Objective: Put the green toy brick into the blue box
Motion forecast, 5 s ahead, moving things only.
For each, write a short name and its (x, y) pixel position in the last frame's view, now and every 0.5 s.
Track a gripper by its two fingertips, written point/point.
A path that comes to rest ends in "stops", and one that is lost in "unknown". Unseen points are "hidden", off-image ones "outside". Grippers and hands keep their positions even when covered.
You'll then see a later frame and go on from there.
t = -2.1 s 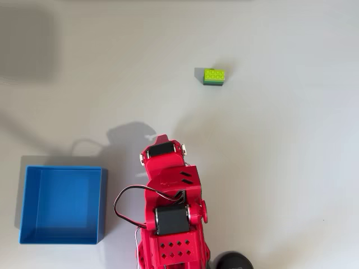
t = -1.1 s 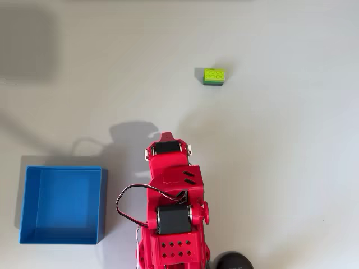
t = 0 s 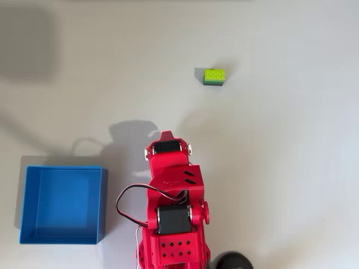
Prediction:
red robot gripper: (167, 132)/(167, 138) (177, 120)/(177, 126) (201, 89)/(199, 105) (219, 59)/(213, 89) (219, 60)/(213, 89) (219, 61)/(212, 89) (217, 62)/(211, 89) (216, 65)/(211, 88) (215, 69)/(211, 86) (214, 71)/(210, 87) (201, 70)/(198, 86)

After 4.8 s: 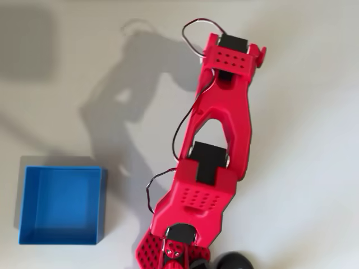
green toy brick: hidden hidden hidden hidden hidden (54, 201) hidden hidden (75, 194) hidden (75, 194)
red robot gripper: (211, 72)/(208, 89) (186, 66)/(185, 83) (124, 103)/(129, 119) (67, 150)/(78, 163) (47, 189)/(62, 198) (47, 197)/(64, 205) (52, 194)/(72, 203) (55, 190)/(78, 201) (52, 187)/(78, 199) (51, 162)/(76, 179) (99, 108)/(111, 128)

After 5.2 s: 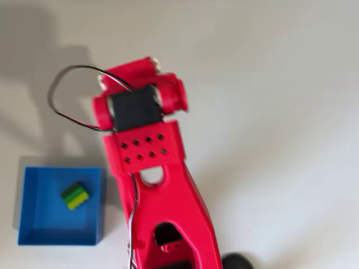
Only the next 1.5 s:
red robot gripper: (131, 83)/(136, 103) (143, 102)/(146, 117) (154, 121)/(157, 131) (166, 140)/(167, 145)

